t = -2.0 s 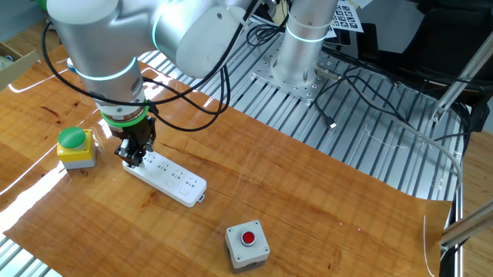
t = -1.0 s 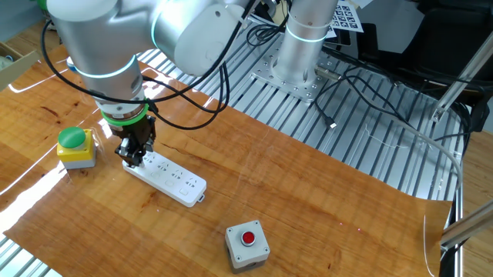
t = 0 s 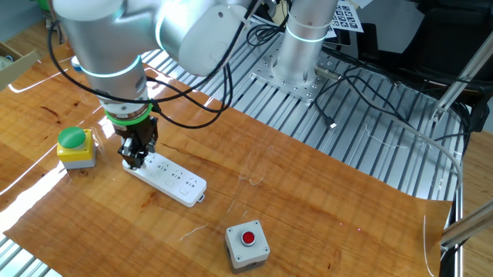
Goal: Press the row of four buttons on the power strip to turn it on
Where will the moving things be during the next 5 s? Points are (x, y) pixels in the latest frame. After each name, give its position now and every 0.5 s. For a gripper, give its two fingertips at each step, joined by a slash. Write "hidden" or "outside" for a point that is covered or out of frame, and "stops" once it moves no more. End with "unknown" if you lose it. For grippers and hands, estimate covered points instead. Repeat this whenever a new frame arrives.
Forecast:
gripper: (144, 165)/(152, 152) (140, 162)/(149, 148) (147, 166)/(159, 147) (153, 167)/(164, 148) (157, 167)/(169, 149) (159, 170)/(170, 151) (158, 171)/(170, 152) (159, 171)/(170, 153) (158, 173)/(169, 154) (158, 171)/(169, 153) (159, 168)/(171, 150)

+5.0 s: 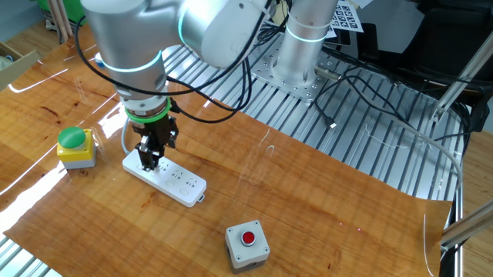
gripper: (157, 169)/(170, 149) (157, 170)/(174, 146) (158, 171)/(175, 148) (158, 172)/(174, 148) (158, 172)/(174, 148) (157, 172)/(173, 149) (157, 175)/(173, 152) (156, 174)/(172, 150) (160, 172)/(178, 148) (167, 174)/(185, 150) (169, 177)/(187, 154)

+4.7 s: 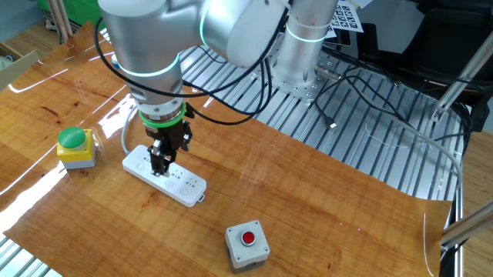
gripper: (167, 175)/(185, 151) (170, 178)/(188, 154) (170, 179)/(188, 155) (171, 180)/(188, 156) (172, 181)/(189, 157) (172, 183)/(189, 160) (172, 181)/(189, 157) (170, 179)/(192, 150) (169, 180)/(191, 151) (171, 181)/(190, 158) (169, 181)/(192, 153)

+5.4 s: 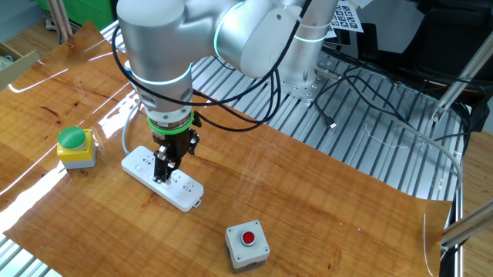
gripper: (168, 182)/(191, 153) (167, 182)/(191, 154) (168, 186)/(191, 158) (168, 185)/(192, 158) (171, 185)/(195, 156) (181, 184)/(204, 155) (183, 187)/(206, 159) (182, 189)/(205, 161) (182, 191)/(206, 162) stops

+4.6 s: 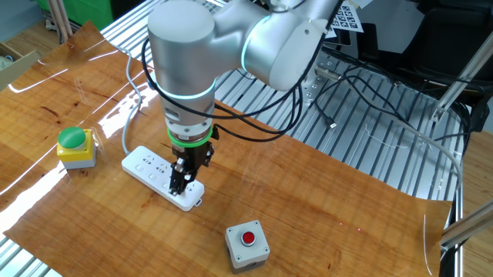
gripper: (182, 194)/(205, 165) (183, 194)/(206, 165) (183, 195)/(206, 167) (182, 196)/(205, 168) (181, 194)/(205, 165) (181, 191)/(205, 162) (182, 196)/(205, 168) (182, 195)/(205, 167) (180, 189)/(203, 158) (182, 180)/(194, 151) (182, 170)/(179, 148)

